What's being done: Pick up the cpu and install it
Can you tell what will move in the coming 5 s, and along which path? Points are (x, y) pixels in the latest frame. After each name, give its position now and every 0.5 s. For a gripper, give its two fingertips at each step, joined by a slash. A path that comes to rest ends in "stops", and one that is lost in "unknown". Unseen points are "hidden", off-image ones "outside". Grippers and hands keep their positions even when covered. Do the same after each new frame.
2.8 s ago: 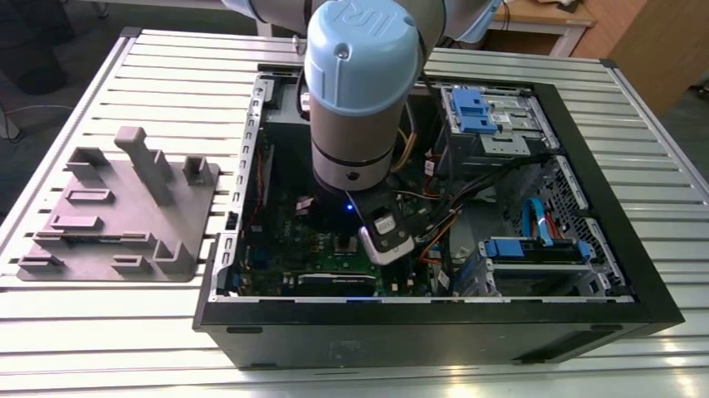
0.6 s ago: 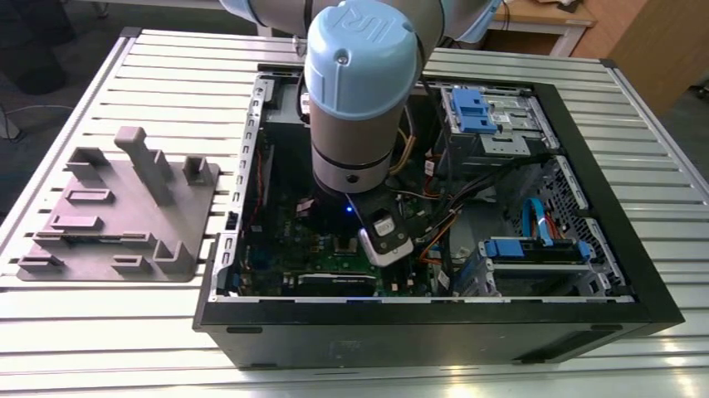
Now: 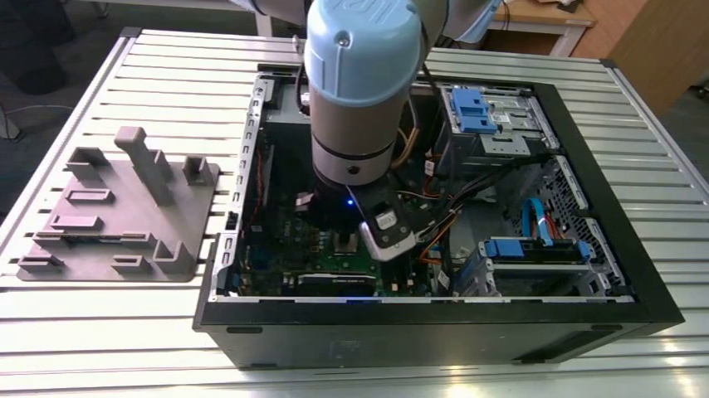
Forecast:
gripper: (350, 246)/(349, 246) (350, 241)/(350, 241) (350, 239)/(350, 239) (350, 237)/(350, 237) (350, 237)/(350, 237) (350, 236)/(350, 236) (351, 235)/(351, 235) (355, 234)/(355, 234) (363, 232)/(363, 232) (369, 230)/(369, 230) (375, 226)/(375, 226)

